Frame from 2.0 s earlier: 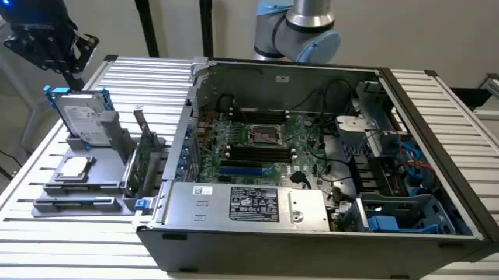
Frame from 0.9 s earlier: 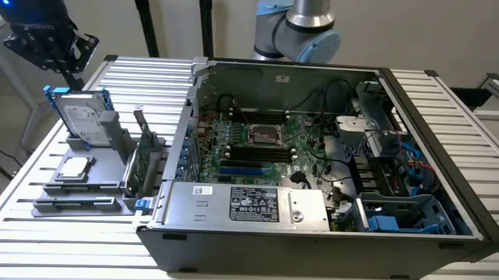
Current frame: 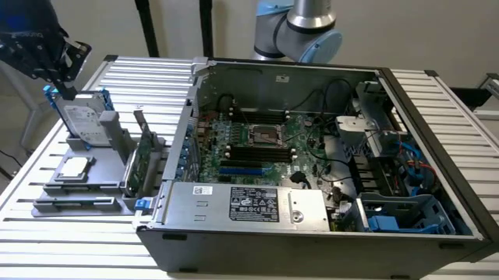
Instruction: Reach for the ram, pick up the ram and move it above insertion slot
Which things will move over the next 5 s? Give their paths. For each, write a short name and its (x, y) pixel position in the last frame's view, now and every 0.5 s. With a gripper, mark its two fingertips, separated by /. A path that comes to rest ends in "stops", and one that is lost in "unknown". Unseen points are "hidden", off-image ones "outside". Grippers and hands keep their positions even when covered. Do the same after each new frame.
gripper: (77, 93)/(77, 93) (71, 102)/(71, 102) (63, 112)/(62, 112) (54, 120)/(53, 120) (48, 124)/(47, 124) stops

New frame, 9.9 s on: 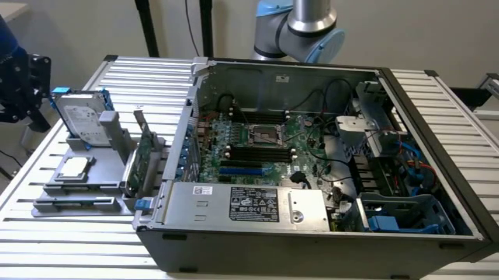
gripper: (49, 129)/(48, 129) (49, 130)/(49, 130) (49, 130)/(49, 131) (49, 131)/(49, 131) (50, 132)/(50, 132) (50, 132)/(50, 132) (51, 130)/(48, 138) (54, 129)/(48, 146) (56, 135)/(50, 152) (57, 141)/(51, 158) (58, 147)/(52, 165)

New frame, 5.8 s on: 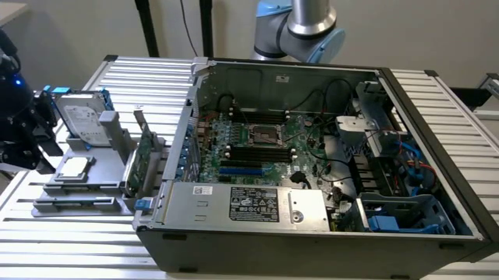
gripper: (60, 157)/(54, 175) (61, 162)/(56, 180) (63, 165)/(58, 183) (65, 169)/(60, 186) (67, 172)/(62, 190) (69, 175)/(64, 193) (71, 179)/(66, 196) (73, 182)/(68, 199) (75, 185)/(70, 202) (76, 188)/(72, 205) (78, 191)/(74, 208)

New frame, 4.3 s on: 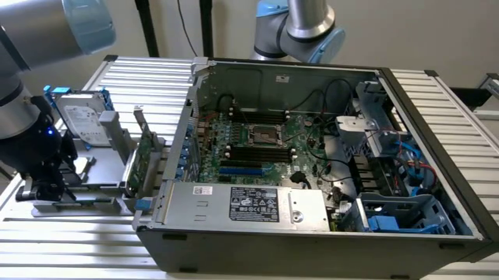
gripper: (76, 187)/(71, 204) (77, 190)/(73, 207) (79, 192)/(75, 209) (80, 194)/(76, 211) (81, 195)/(77, 212) (83, 196)/(78, 213) (83, 198)/(79, 211) (82, 203)/(81, 206) stops

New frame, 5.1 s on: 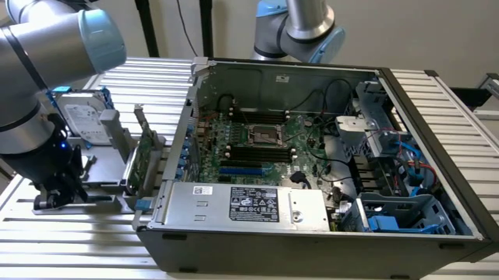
green RAM stick: (75, 199) (73, 198) (72, 197) (69, 193) (65, 188) (61, 181) (60, 173) (61, 165) (62, 157) (63, 148) (64, 142)
gripper: (81, 202)/(80, 204) (80, 201)/(80, 203) (79, 199)/(78, 201) (76, 196)/(76, 198) (73, 191)/(72, 193) (69, 184)/(69, 186) (67, 176)/(66, 178) (71, 167)/(70, 169) (76, 158)/(76, 160) (81, 147)/(81, 149) (89, 141)/(89, 143)

